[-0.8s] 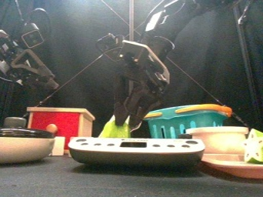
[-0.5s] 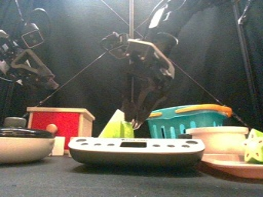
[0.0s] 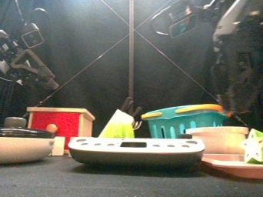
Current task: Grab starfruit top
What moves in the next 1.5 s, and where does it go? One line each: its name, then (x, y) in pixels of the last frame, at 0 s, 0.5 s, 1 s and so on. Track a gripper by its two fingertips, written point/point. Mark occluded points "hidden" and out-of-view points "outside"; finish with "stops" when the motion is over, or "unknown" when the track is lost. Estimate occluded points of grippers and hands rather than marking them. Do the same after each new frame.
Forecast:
right gripper: (238, 113)/(226, 115) (261, 131)/(250, 131) (261, 144)/(252, 142) (261, 145)/(254, 143)

